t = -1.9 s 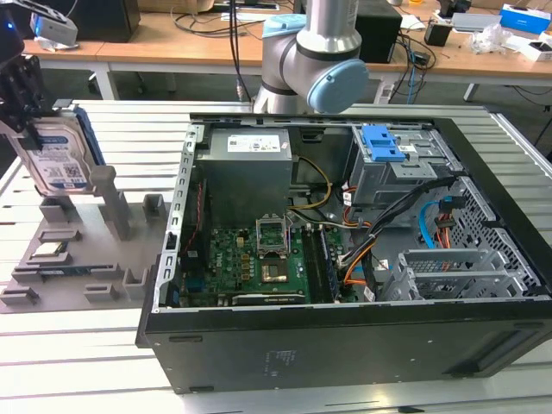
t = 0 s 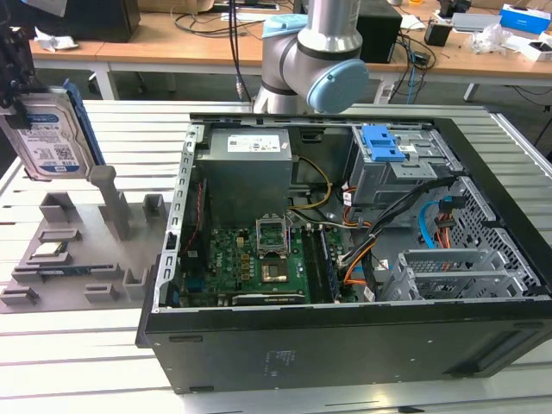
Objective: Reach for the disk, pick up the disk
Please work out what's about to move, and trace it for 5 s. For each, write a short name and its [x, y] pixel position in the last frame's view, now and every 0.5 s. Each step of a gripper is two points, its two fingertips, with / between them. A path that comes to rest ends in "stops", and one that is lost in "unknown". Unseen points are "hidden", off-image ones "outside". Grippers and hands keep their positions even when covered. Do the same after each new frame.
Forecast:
hard disk in blue caddy: [49, 134] [45, 126] [42, 118] [38, 111] [34, 103] [30, 93] [24, 81] [19, 69] [15, 60] [12, 53] [8, 45]
black robot gripper: [21, 128]/[29, 117] [16, 119]/[25, 109] [12, 111]/[21, 101] [8, 103]/[16, 93] [3, 95]/[12, 85] outside outside outside outside outside outside

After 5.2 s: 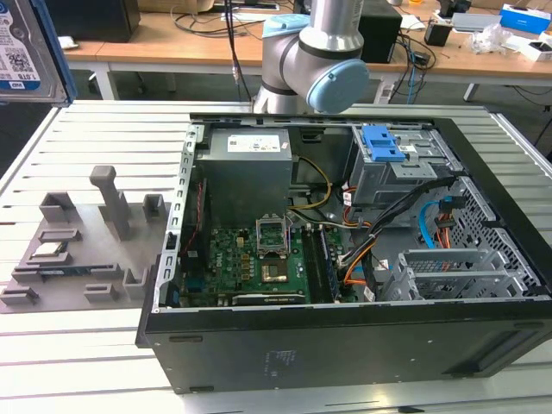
hard disk in blue caddy: [6, 41] [4, 35] [2, 28] [2, 22] [7, 22] [12, 22] [19, 22] [25, 22] [36, 22] [49, 22] [66, 22]

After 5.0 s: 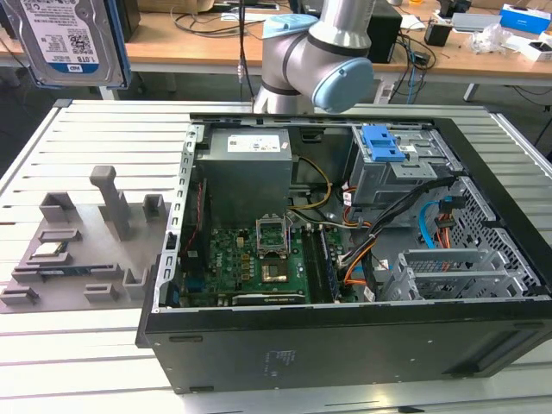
hard disk in blue caddy: [66, 22] [80, 23] [94, 23] [109, 23] [119, 23] [129, 24] [138, 24] [145, 24] [157, 24] [169, 25] [182, 25]
black robot gripper: outside outside outside outside [95, 1]/[101, 0] [101, 1]/[107, 0] [111, 2]/[117, 0] [118, 2]/[123, 0] [130, 2]/[136, 0] [145, 3]/[149, 0] [158, 4]/[162, 0]

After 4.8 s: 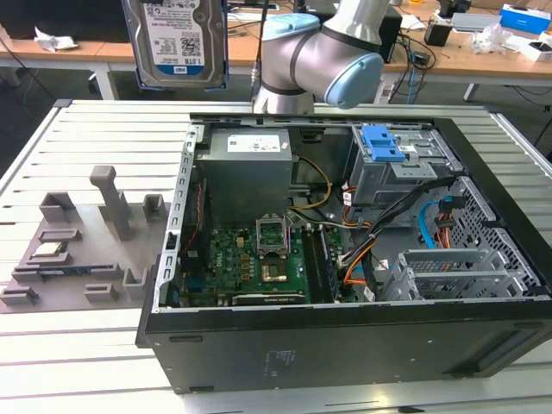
hard disk in blue caddy: [177, 25] [189, 25] [201, 25] [214, 25] [227, 26] [242, 26] [254, 27] [266, 27] [282, 27] [297, 28] [312, 29]
black robot gripper: [153, 3]/[157, 0] [165, 4]/[169, 0] [178, 4]/[181, 0] [192, 5]/[195, 0] [206, 5]/[209, 0] [223, 6]/[225, 0] [235, 6]/[237, 0] [248, 7]/[249, 1] [266, 8]/[266, 1] [282, 8]/[282, 1] [298, 9]/[297, 2]

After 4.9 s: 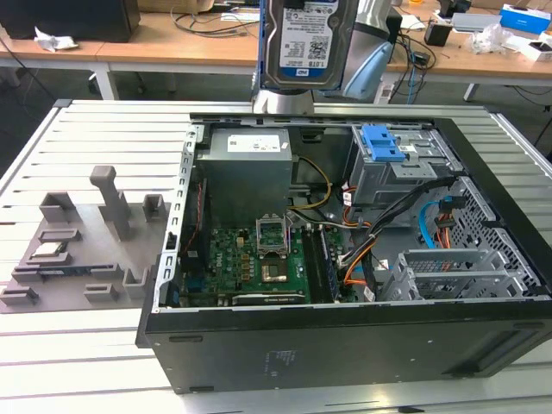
hard disk in blue caddy: [308, 28] [327, 29] [343, 30] [358, 30] [374, 30] [390, 31] [406, 31] [418, 32] [431, 32] [443, 33] [455, 34]
black robot gripper: [294, 9]/[293, 2] [314, 9]/[313, 2] [332, 10]/[330, 3] [348, 11]/[345, 3] [365, 12]/[361, 4] [382, 12]/[377, 5] [399, 13]/[394, 5] [412, 13]/[407, 6] [426, 14]/[420, 6] [439, 15]/[432, 7] [452, 15]/[445, 8]

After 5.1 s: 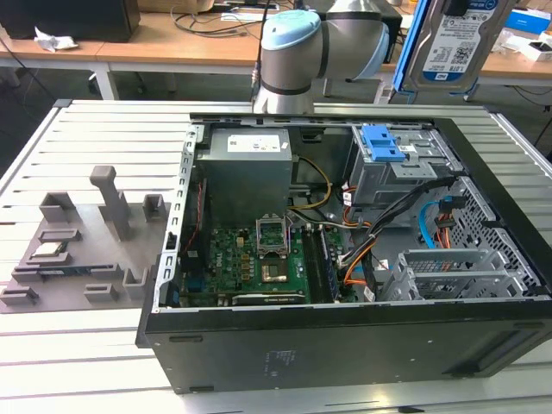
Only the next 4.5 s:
hard disk in blue caddy: [457, 34] [458, 34] [459, 35] [462, 37] [465, 39] [468, 41] [471, 44] [474, 47] [478, 50] [480, 52]
black robot gripper: [455, 16]/[448, 8] [455, 16]/[448, 8] [457, 17]/[450, 9] [460, 20]/[453, 11] [462, 22]/[455, 13] [465, 23]/[457, 15] [468, 26]/[460, 17] [472, 28]/[464, 20] [475, 32]/[467, 23] [478, 34]/[470, 25]

